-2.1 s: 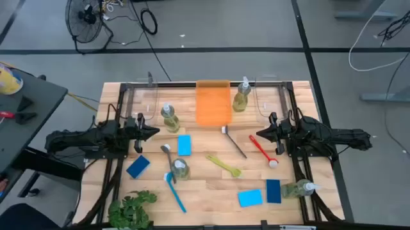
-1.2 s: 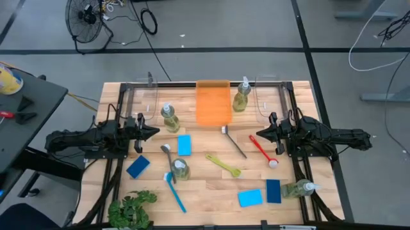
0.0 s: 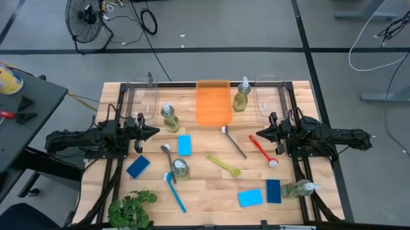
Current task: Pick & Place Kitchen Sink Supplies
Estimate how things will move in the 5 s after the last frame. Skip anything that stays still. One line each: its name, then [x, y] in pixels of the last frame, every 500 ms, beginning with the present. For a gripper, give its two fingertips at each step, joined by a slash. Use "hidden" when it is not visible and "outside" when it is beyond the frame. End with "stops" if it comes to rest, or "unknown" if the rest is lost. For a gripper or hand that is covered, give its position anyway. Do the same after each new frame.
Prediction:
robot's left gripper: [160, 130]/[160, 131] [160, 130]/[160, 131] [158, 128]/[158, 128] [153, 121]/[153, 121] [141, 114]/[141, 114] [138, 105]/[138, 105] [141, 97]/[141, 97] [146, 98]/[146, 98] [154, 100]/[154, 101] [160, 102]/[160, 102] [161, 99]/[161, 100]
robot's right gripper: [256, 134]/[256, 134] [256, 134]/[256, 134] [256, 134]/[256, 134] [261, 124]/[261, 124] [270, 113]/[270, 113] [274, 102]/[274, 102] [273, 97]/[273, 97] [270, 99]/[270, 99] [268, 101]/[268, 101] [263, 104]/[263, 104] [263, 105]/[263, 104]

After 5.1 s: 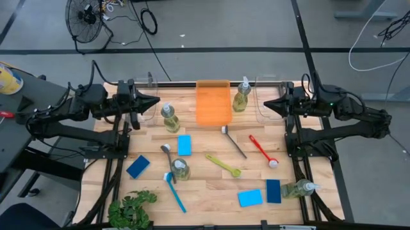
clear soap bottle with yellow liquid: [242, 96] [242, 96] [242, 96] [242, 96] [242, 96] [242, 96] [242, 96] [243, 94] [243, 94] [250, 87] [256, 79]
robot's left gripper: [161, 99]/[161, 100] [160, 97]/[160, 97] [159, 95]/[160, 95] [159, 93]/[159, 94] [158, 90]/[158, 91] [155, 86]/[156, 86] stops
robot's right gripper: [262, 104]/[262, 104] [260, 94]/[262, 92] [254, 96]/[261, 88] [249, 93]/[259, 84] [242, 88]/[252, 80] [241, 86]/[251, 79] [242, 86]/[250, 80] [244, 84]/[247, 82] [244, 84]/[246, 82] [250, 76]/[253, 74] [263, 67]/[267, 65]

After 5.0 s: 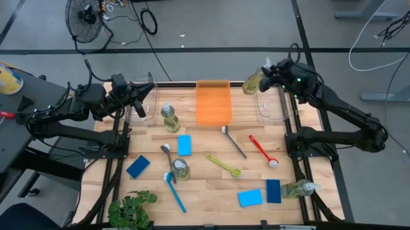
clear soap bottle with yellow liquid: [256, 79] [272, 77] [281, 79] [276, 81] stops
robot's right gripper: [263, 67]/[267, 65] [278, 64]/[283, 63] [286, 65]/[291, 64] [278, 68]/[282, 68] [283, 69]/[288, 69] [286, 69]/[290, 70] [285, 70]/[290, 70] [285, 70]/[290, 70] [285, 69]/[292, 70] stops

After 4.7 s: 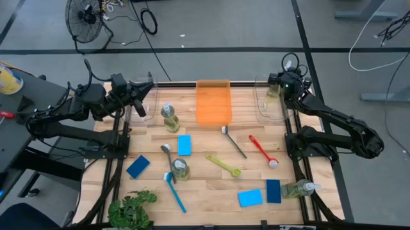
robot's right gripper: [284, 70]/[292, 70] [281, 70]/[290, 69] [263, 86]/[268, 84] [252, 101]/[253, 100] [249, 109]/[249, 109] [251, 113]/[251, 113] [269, 123]/[269, 123] [295, 142]/[295, 142] [305, 139]/[305, 139] [293, 151]/[293, 151] [297, 163]/[297, 163]

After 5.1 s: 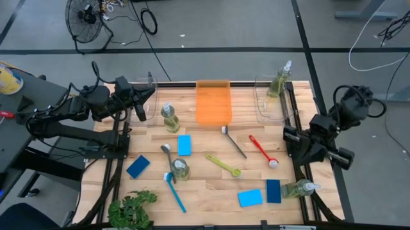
robot's right gripper: [298, 166]/[298, 166] [313, 182]/[313, 182] [315, 202]/[315, 202] [321, 200]/[321, 200] [319, 191]/[319, 191] [326, 197]/[326, 196] [320, 196]/[317, 189] [316, 199]/[312, 188] [317, 194]/[314, 183] [311, 189]/[309, 179] [309, 187]/[307, 177]

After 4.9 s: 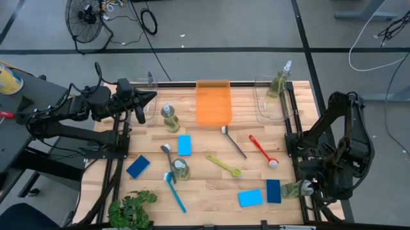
robot's right gripper: [309, 187]/[307, 176] [312, 192]/[309, 182] [311, 193]/[308, 183] [309, 192]/[307, 182] [309, 191]/[307, 184] [310, 189]/[309, 186] [307, 190]/[306, 186] [310, 192]/[307, 179] stops

